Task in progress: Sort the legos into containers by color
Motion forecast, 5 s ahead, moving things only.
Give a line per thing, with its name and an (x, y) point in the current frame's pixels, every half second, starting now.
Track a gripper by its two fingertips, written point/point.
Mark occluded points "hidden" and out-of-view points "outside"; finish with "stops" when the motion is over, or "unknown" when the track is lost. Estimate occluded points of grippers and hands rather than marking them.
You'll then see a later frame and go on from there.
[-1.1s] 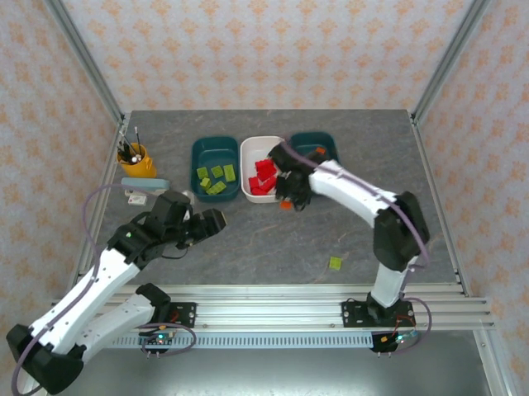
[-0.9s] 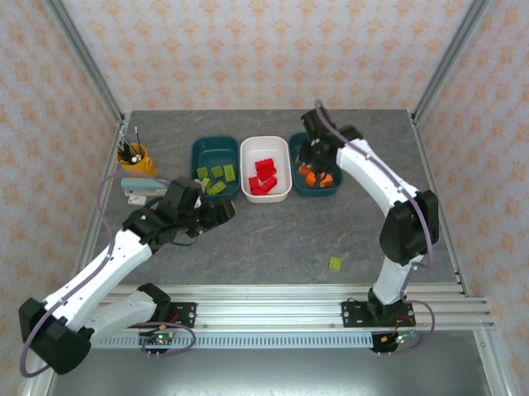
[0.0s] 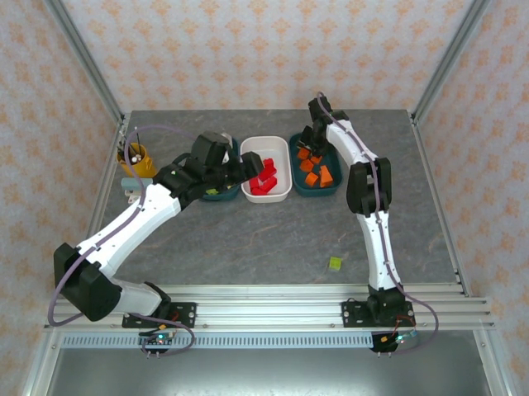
lime green lego brick: (335, 263) (335, 263) (335, 263) (335, 263) (334, 263) (333, 262) hidden hidden (213, 156) (214, 161) (214, 161)
robot's left gripper: (238, 176)/(259, 165) (254, 185)/(278, 179) (303, 227)/(327, 233) (318, 259)/(343, 270) (327, 260)/(345, 266) (327, 259)/(338, 263) (292, 211)/(302, 213) (223, 162)/(233, 159) (208, 154)/(218, 150) (205, 161)/(220, 155) (190, 150)/(219, 137)
robot's right gripper: (300, 147)/(310, 153) (311, 129)/(323, 136) (347, 157)/(367, 171) (357, 177)/(378, 192) (355, 178)/(376, 193) (354, 179)/(376, 193) (347, 173)/(367, 187) (290, 160)/(307, 173) (271, 151)/(286, 164) (269, 150)/(287, 162) (292, 142)/(320, 151)

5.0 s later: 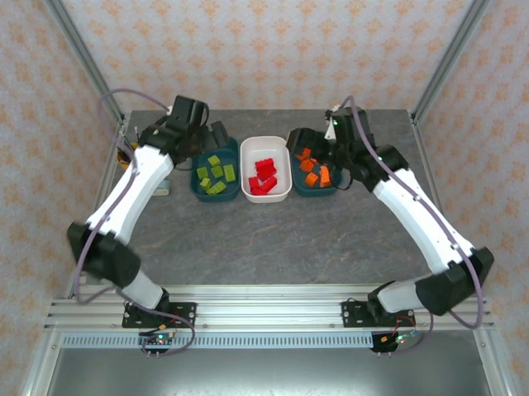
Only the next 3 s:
robot's left gripper: (190, 149)/(219, 137) (135, 193)/(168, 177) (132, 216)/(164, 208) (146, 194)/(175, 186) (147, 186)/(176, 178) (154, 191)/(183, 186) unknown
robot's right gripper: (291, 142)/(319, 151) (337, 152)/(370, 163) (358, 178)/(389, 187) (361, 179)/(389, 187) (358, 183)/(386, 190) (358, 182)/(386, 190) unknown

